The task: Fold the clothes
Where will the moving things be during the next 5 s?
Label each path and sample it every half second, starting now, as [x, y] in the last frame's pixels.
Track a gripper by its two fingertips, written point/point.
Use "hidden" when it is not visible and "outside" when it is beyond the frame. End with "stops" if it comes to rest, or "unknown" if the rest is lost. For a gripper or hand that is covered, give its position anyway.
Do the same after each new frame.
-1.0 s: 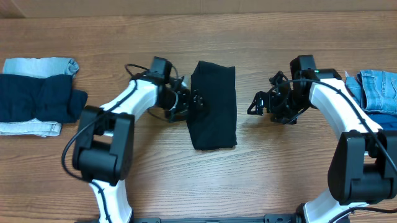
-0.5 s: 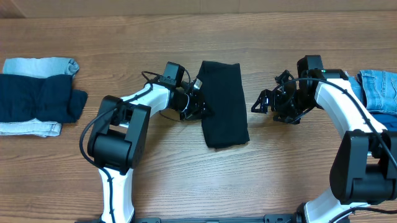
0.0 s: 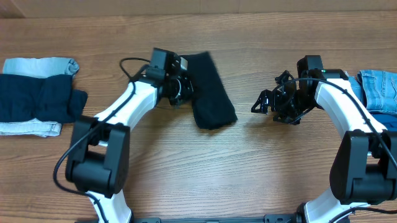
folded black garment: [208, 91] [169, 78] [136, 58] [89, 56] [48, 69] [31, 84] [41, 95] [39, 98] stops
robot's left gripper: [202, 93]/[202, 93] [160, 77]/[160, 77] [148, 60]/[148, 60] [63, 56]/[63, 55] [6, 76]/[7, 76] [29, 79]/[29, 79] [14, 127]/[19, 113] [33, 101]/[33, 101] [28, 94]/[28, 94] [19, 108]/[19, 108] outside/[9, 49]
robot's right gripper: [253, 113]/[273, 120] [253, 113]/[273, 120] [253, 114]/[273, 121] [253, 114]/[274, 121] [253, 117]/[273, 125] [254, 118]/[274, 126] [254, 118]/[274, 126] [254, 118]/[273, 125] [254, 120]/[274, 127] [255, 125]/[274, 132] [252, 109]/[270, 114]

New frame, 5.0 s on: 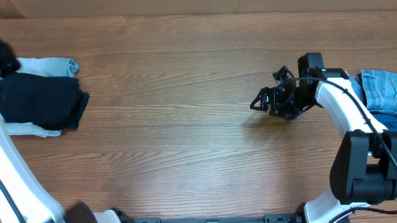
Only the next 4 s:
robot's left gripper: outside/[9, 49] [104, 94]/[143, 100] [103, 96]/[144, 105] [104, 95]/[144, 105] [105, 95]/[145, 105] [105, 95]/[145, 105] [105, 95]/[145, 105] [113, 117]/[149, 134] [126, 140]/[157, 153]
robot's right gripper: [252, 109]/[270, 114] [289, 61]/[321, 59] [288, 82]/[320, 81] [316, 118]/[362, 112] [273, 151]/[304, 142] [271, 153]/[300, 144] stops

